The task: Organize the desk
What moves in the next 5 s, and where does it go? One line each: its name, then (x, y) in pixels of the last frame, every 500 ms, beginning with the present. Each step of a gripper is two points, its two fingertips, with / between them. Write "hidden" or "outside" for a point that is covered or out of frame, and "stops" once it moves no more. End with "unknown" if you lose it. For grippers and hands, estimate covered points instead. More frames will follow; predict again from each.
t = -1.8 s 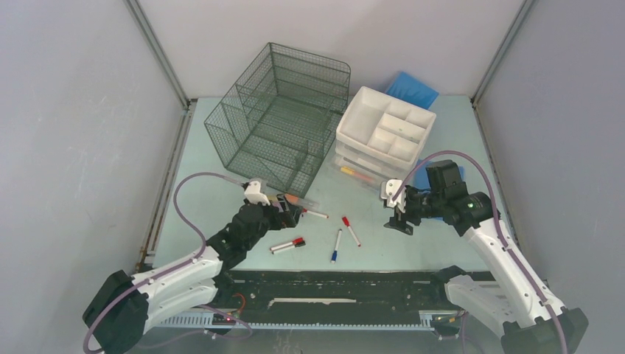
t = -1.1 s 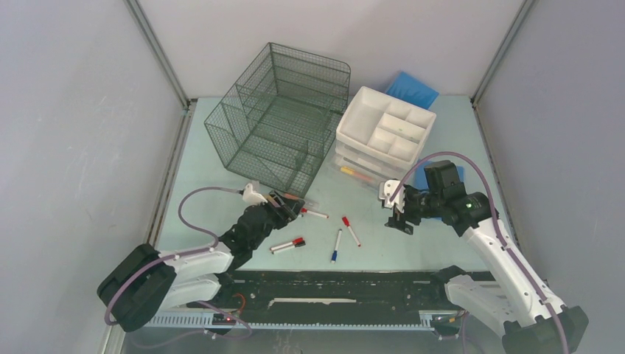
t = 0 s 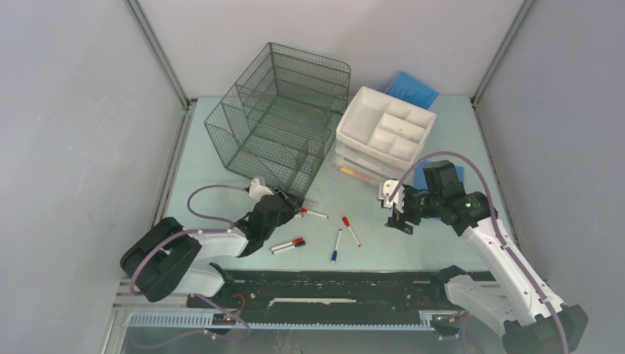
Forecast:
orange highlighter: (302, 200) (302, 200) (302, 200) (301, 201) (297, 203) (303, 203) (324, 200) (340, 198) (348, 198) (352, 202) (358, 211)
robot's left gripper: (294, 204)/(302, 197) (293, 206)/(300, 199) (294, 202)/(299, 196) (296, 199)/(297, 196) (292, 198)/(294, 195) (297, 199)/(299, 198) (326, 194)/(327, 195) (343, 192)/(344, 193) (352, 192)/(353, 194) (350, 189)/(354, 195) (313, 193)/(326, 210)
robot's right gripper: (385, 224)/(387, 201) (385, 224)/(387, 201) (385, 224)/(387, 201) (386, 224)/(387, 201) (385, 225)/(386, 202) (373, 238)/(370, 213) (361, 238)/(360, 214) (350, 225)/(352, 206) (347, 218)/(349, 206) (348, 211)/(348, 211) (358, 222)/(358, 222)

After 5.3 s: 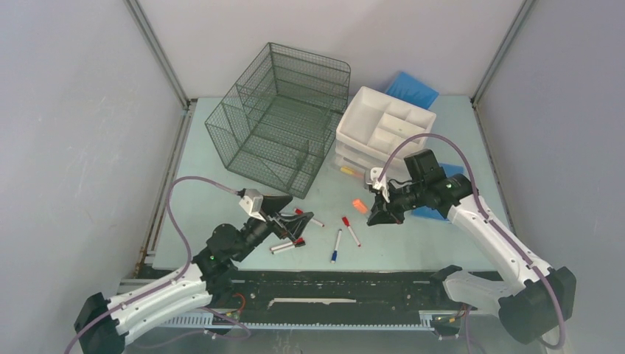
orange highlighter: (369, 213) (369, 202) (368, 190) (366, 179) (364, 179) (362, 179) (362, 179) (362, 179) (362, 179) hidden hidden
robot's left gripper: (293, 196)/(312, 211) (283, 204)/(304, 217) (278, 208)/(299, 218) (272, 210)/(294, 217) (268, 212)/(290, 217) (270, 214)/(290, 214) (272, 217)/(291, 216) (272, 217)/(290, 214) (264, 213)/(287, 213) (257, 208)/(281, 207) (256, 203)/(279, 202)
robot's right gripper: (368, 218)/(368, 218) (372, 206)/(372, 206) (374, 192)/(374, 192) (371, 176)/(371, 176) (370, 183)/(379, 169) (362, 198)/(368, 180) (360, 204)/(365, 186) stops

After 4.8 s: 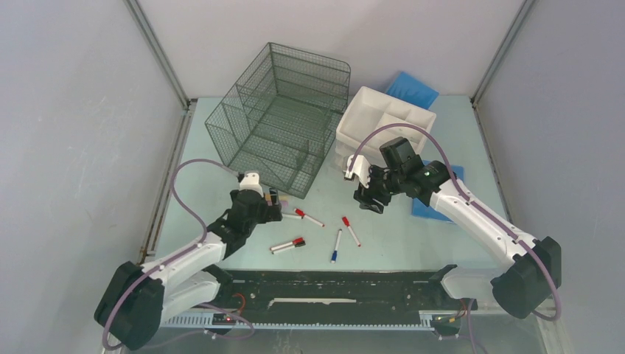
pink highlighter: (272, 205) (272, 205) (273, 206) (273, 212) (272, 216) (271, 218) (271, 218) (270, 217) (272, 219) (277, 217) (285, 212)
robot's left gripper: (254, 205)/(279, 204) (260, 198)/(278, 196) (263, 202)/(282, 200) (265, 209)/(283, 206) (265, 215)/(284, 212) (265, 217)/(284, 215) (263, 219)/(282, 217) (266, 214)/(279, 213) (273, 213)/(278, 212) (272, 217)/(277, 217) (283, 204)/(287, 204)

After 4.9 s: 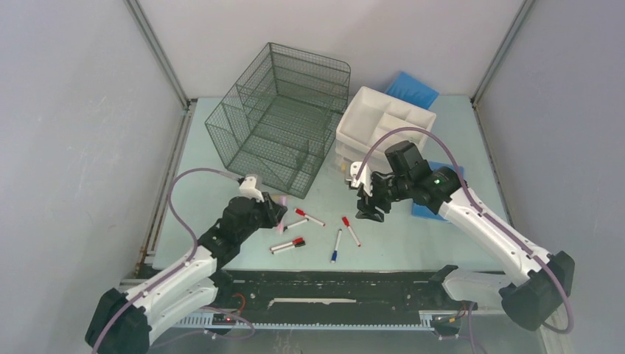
pink highlighter: (282, 214) (302, 200) (322, 185) (331, 179) (336, 177) (341, 176) hidden hidden hidden hidden (365, 179)
robot's left gripper: (281, 208)/(285, 208) (296, 190)/(299, 189) (321, 176)/(324, 175) (333, 174)/(336, 172) (338, 174)/(341, 173) (337, 173)/(343, 171) (317, 178)/(337, 183) (300, 190)/(322, 202) (288, 198)/(313, 208) (275, 200)/(299, 204) (269, 206)/(290, 204)
robot's right gripper: (356, 216)/(357, 196) (353, 223)/(352, 202) (341, 204)/(348, 189) (338, 192)/(346, 182) (337, 191)/(342, 185) (339, 186)/(339, 186) (343, 183)/(343, 183) (362, 178)/(362, 178) (372, 175)/(373, 174) (368, 179)/(377, 168) (365, 186)/(373, 174)

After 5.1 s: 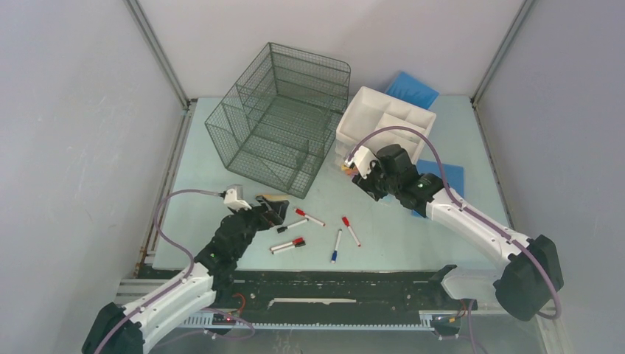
pale amber highlighter: (272, 198) (273, 198) (273, 198) (275, 197) (277, 197) (278, 196) (275, 197) (269, 204) (270, 205) (270, 206) (263, 212)
robot's left gripper: (266, 206)/(286, 201) (261, 210)/(276, 198) (260, 205)/(270, 195) (267, 201)/(274, 192) (269, 202)/(278, 191) (272, 196)/(278, 190) (271, 200)/(276, 194) (264, 211)/(272, 202) (264, 210)/(272, 203) (265, 211)/(272, 206) (260, 212)/(265, 209)

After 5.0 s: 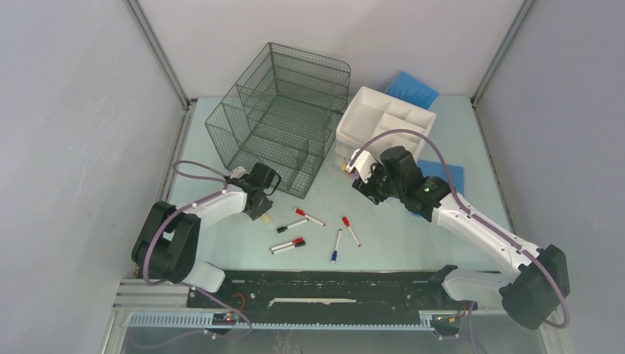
pale amber highlighter: (263, 212) (254, 223) (265, 205) (293, 191) (321, 176) (336, 170) (342, 170) (348, 169) (356, 169) (365, 170) (369, 171)
robot's left gripper: (259, 214)/(263, 211) (248, 223)/(251, 220) (263, 204)/(266, 203) (293, 192)/(296, 193) (322, 175)/(325, 176) (337, 171)/(340, 171) (346, 173)/(349, 174) (348, 174)/(351, 175) (322, 174)/(342, 184) (312, 189)/(334, 199) (311, 189)/(332, 198)
robot's right gripper: (361, 191)/(368, 178) (360, 193)/(367, 179) (354, 199)/(359, 184) (352, 209)/(355, 191) (349, 212)/(352, 193) (343, 200)/(350, 186) (345, 189)/(353, 179) (349, 183)/(349, 183) (357, 179)/(357, 179) (368, 177)/(368, 177) (373, 176)/(374, 175)

